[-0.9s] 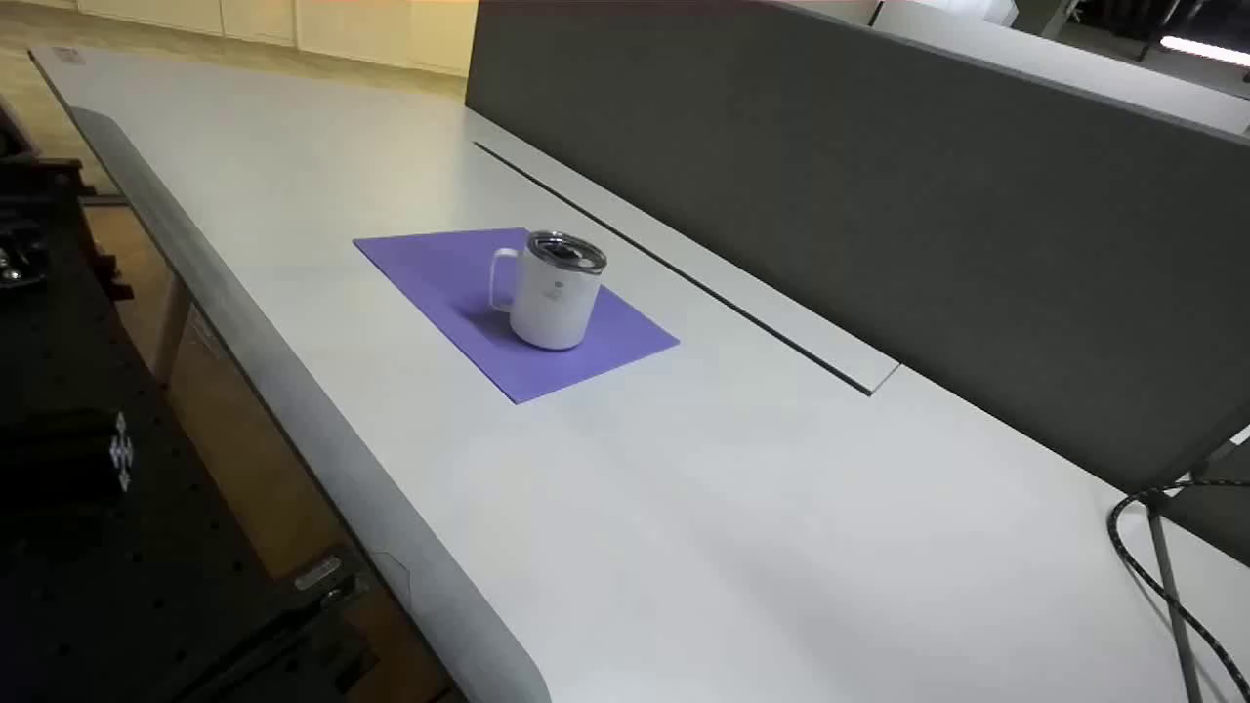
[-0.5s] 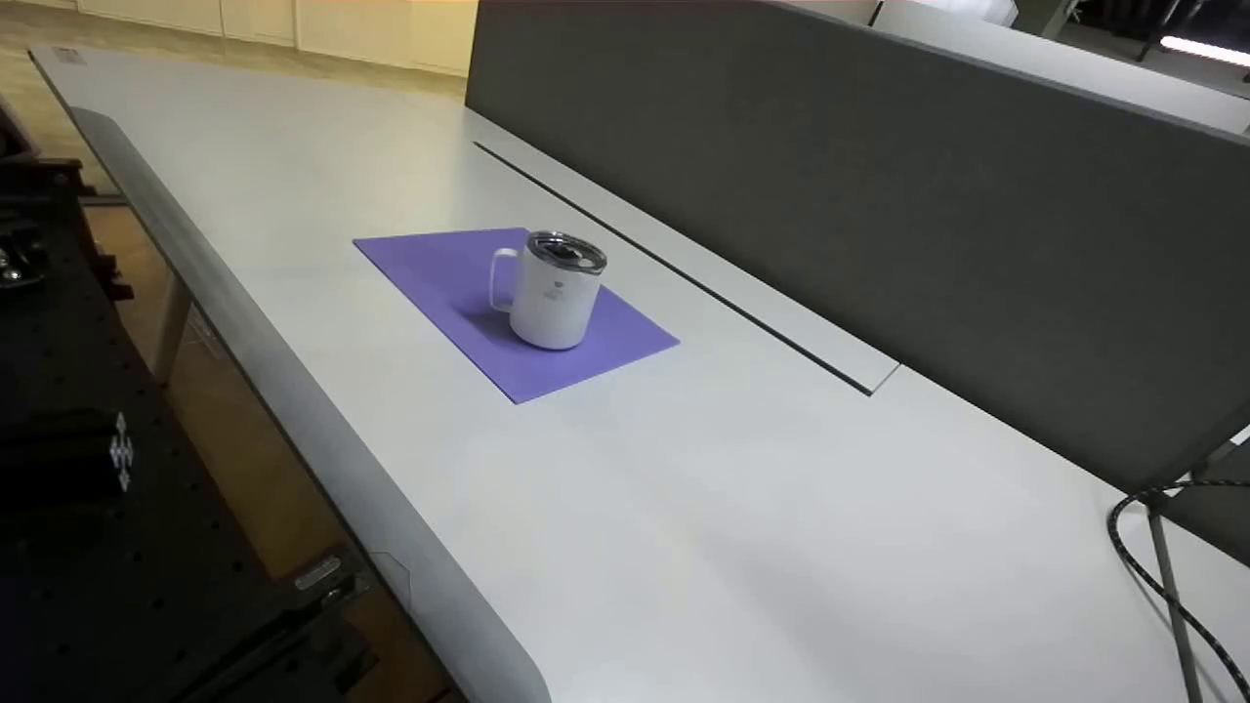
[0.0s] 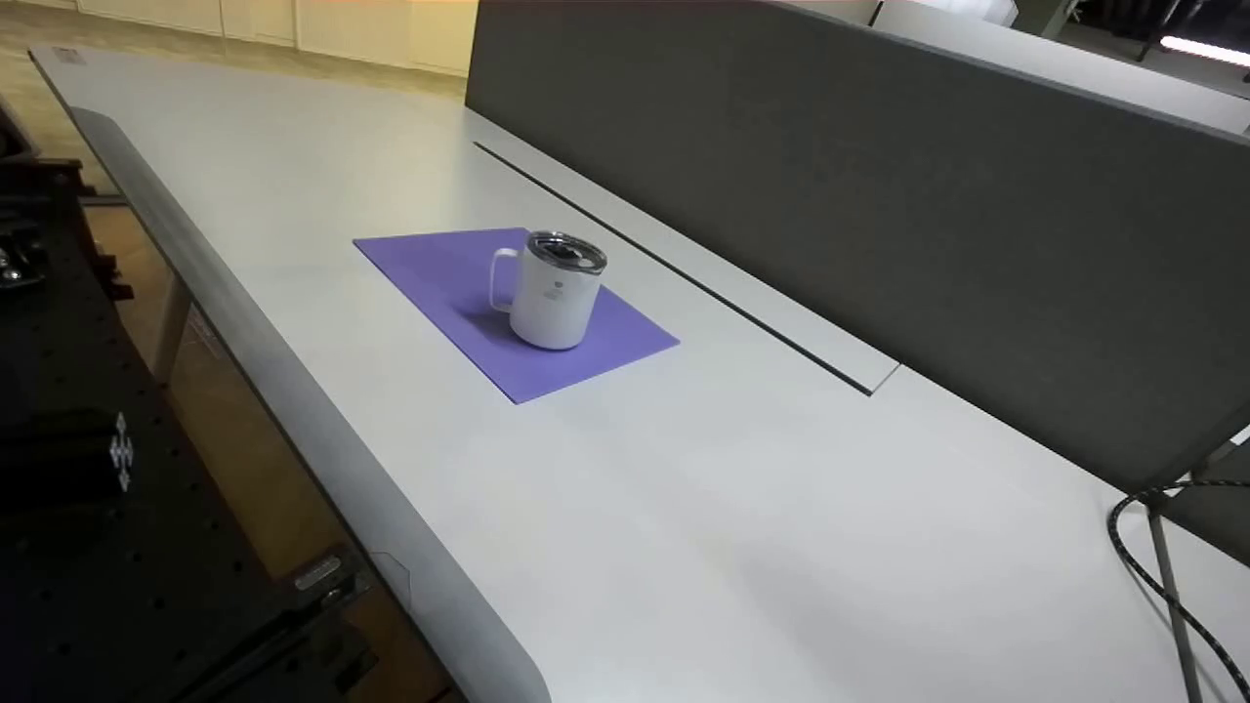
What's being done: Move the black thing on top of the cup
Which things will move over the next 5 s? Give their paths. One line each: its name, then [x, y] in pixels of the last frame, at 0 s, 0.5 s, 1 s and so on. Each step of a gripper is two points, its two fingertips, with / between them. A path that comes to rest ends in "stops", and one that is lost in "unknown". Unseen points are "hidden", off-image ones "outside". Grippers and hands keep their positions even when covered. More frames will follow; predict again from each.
black robot gripper: outside outside outside [598, 82]/[678, 96] [589, 129]/[654, 142] [579, 210]/[613, 221] [588, 251]/[594, 253] [583, 253]/[589, 255] [577, 256]/[583, 258] stops

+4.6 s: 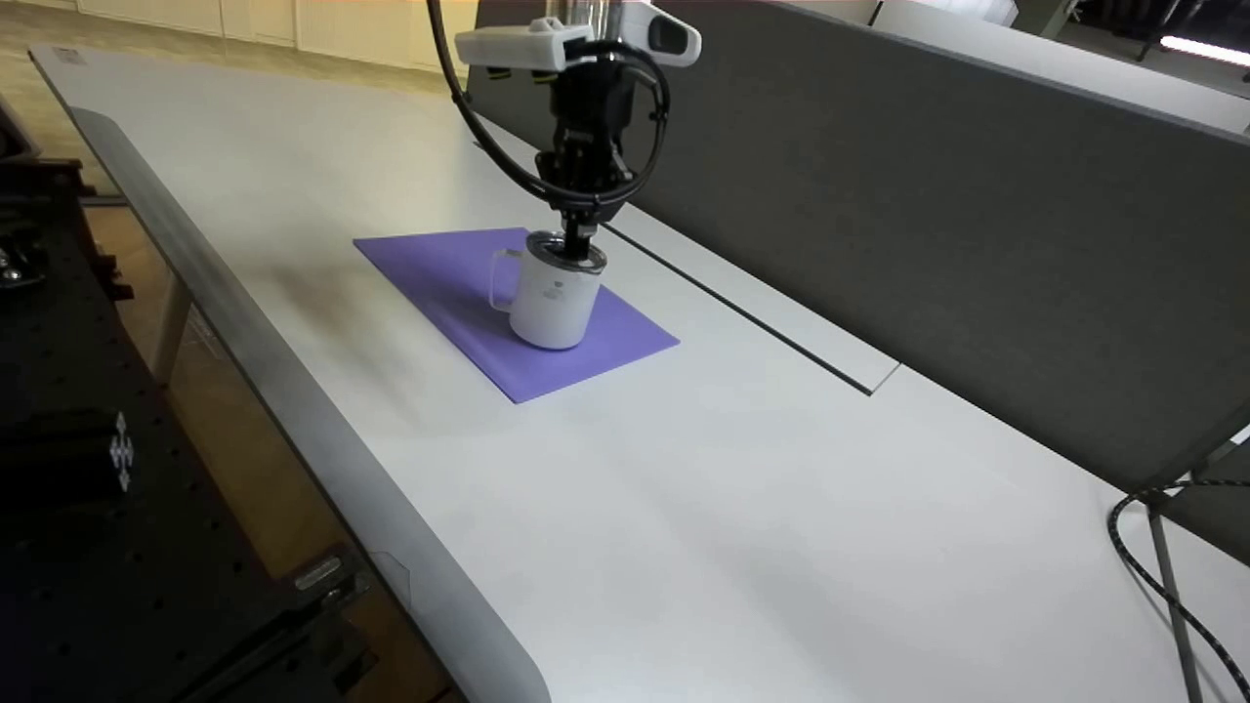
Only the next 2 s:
black robot gripper: [572, 256]/[578, 258] [568, 256]/[576, 258] [566, 249]/[577, 252] [575, 200]/[597, 212] [584, 150]/[618, 171]

